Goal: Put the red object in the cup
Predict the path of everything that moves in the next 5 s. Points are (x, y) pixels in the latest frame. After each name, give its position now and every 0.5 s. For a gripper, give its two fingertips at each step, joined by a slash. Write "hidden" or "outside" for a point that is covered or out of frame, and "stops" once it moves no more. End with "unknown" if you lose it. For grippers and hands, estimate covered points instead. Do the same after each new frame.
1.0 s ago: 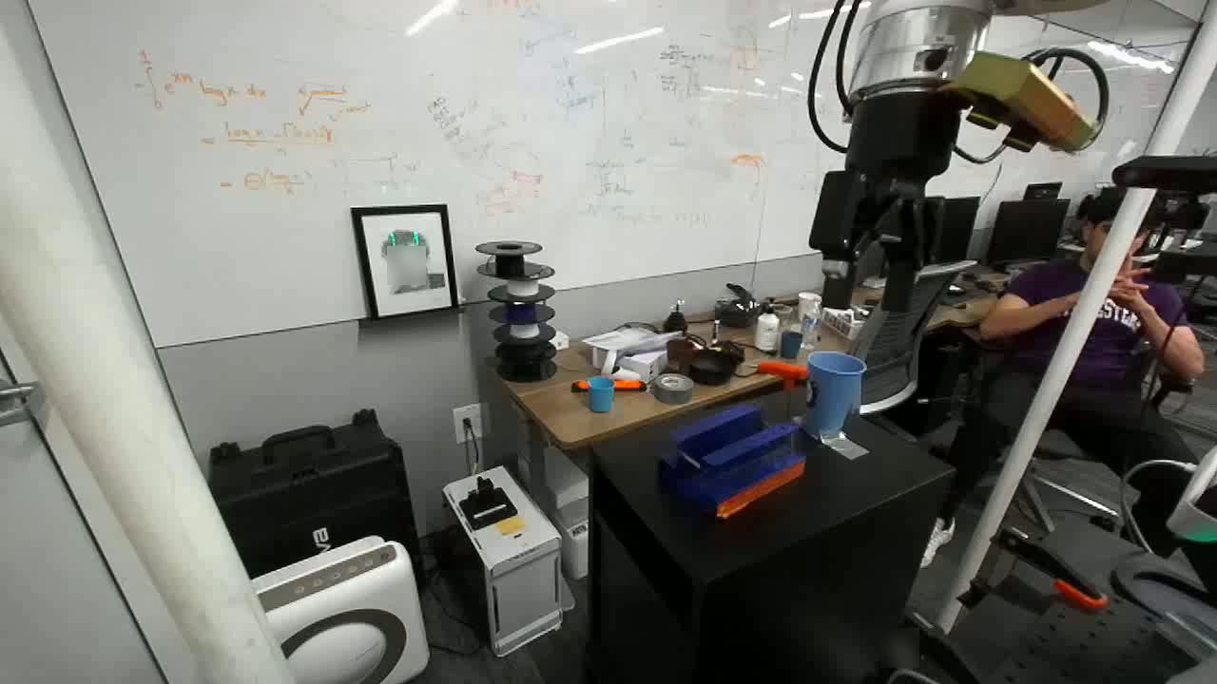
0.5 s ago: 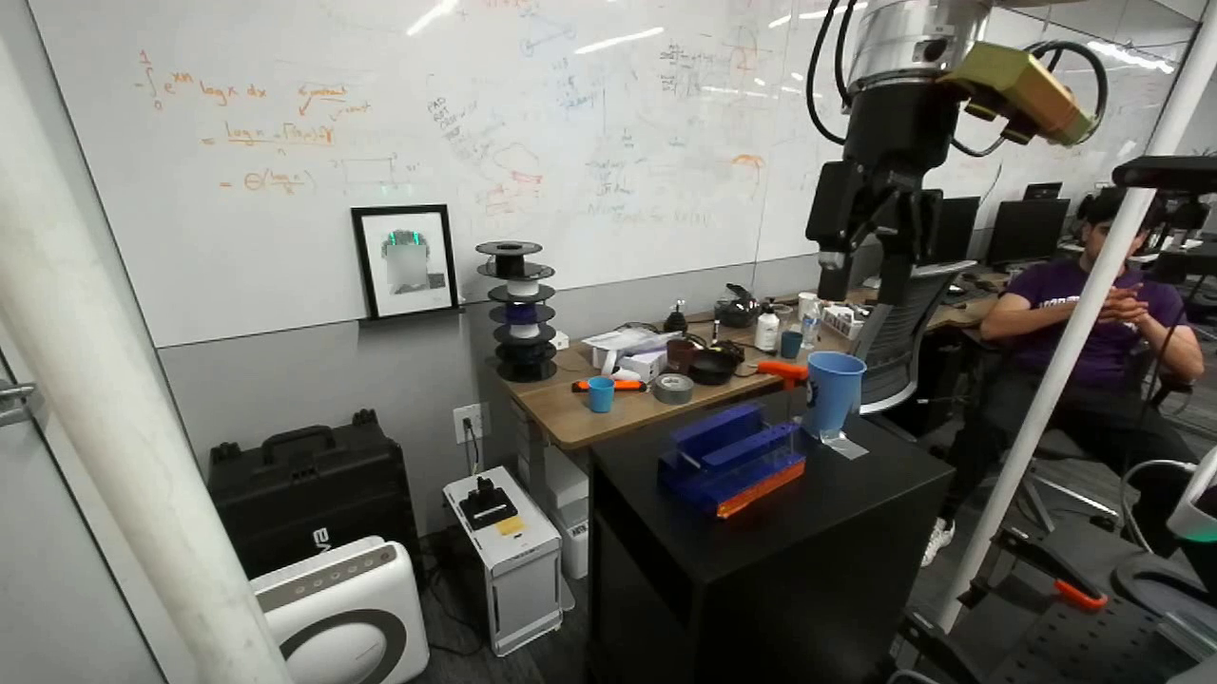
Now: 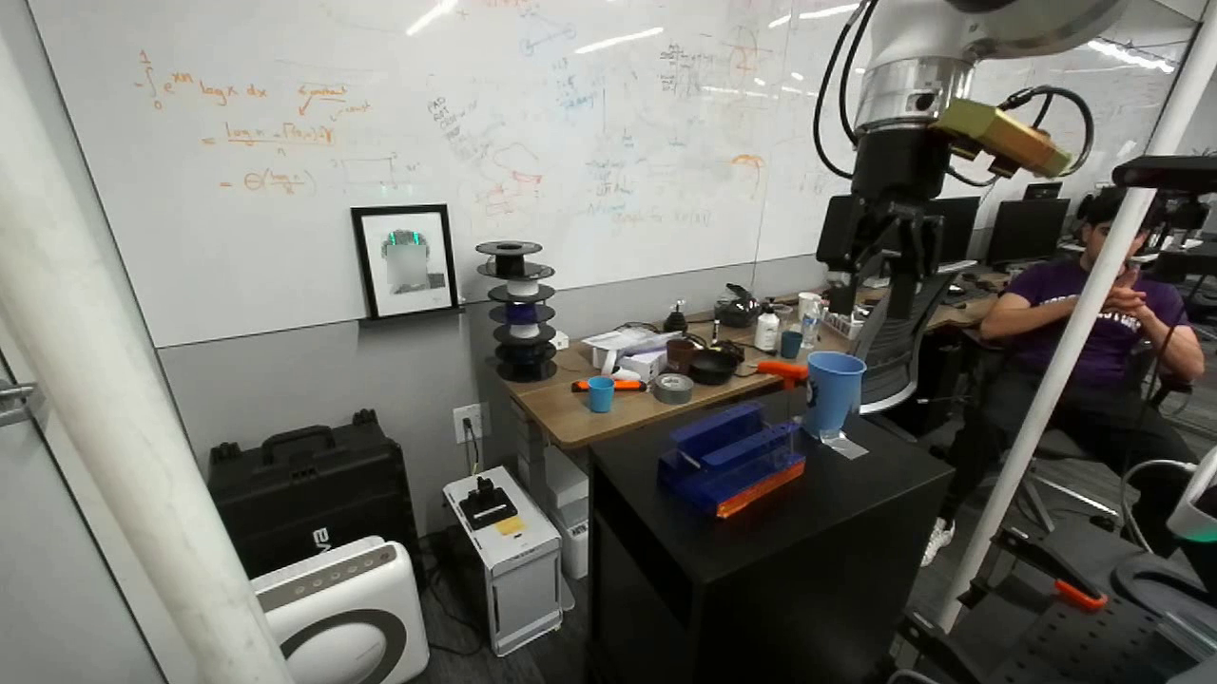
red T-handle hex key: (785, 391) (785, 391) (786, 393) (787, 394) (791, 389) (821, 346) (851, 302) (859, 293) (837, 338) (823, 373) (810, 369)
gripper: (896, 318)/(843, 315) (875, 359)/(830, 360) (838, 362)/(802, 374) (800, 373)/(779, 383) (781, 381)/(774, 385) (800, 337)/(793, 340) (846, 279)/(838, 281) (861, 275)/(852, 276) (837, 328)/(828, 329) (842, 360)/(818, 360) (877, 308)/(837, 296)

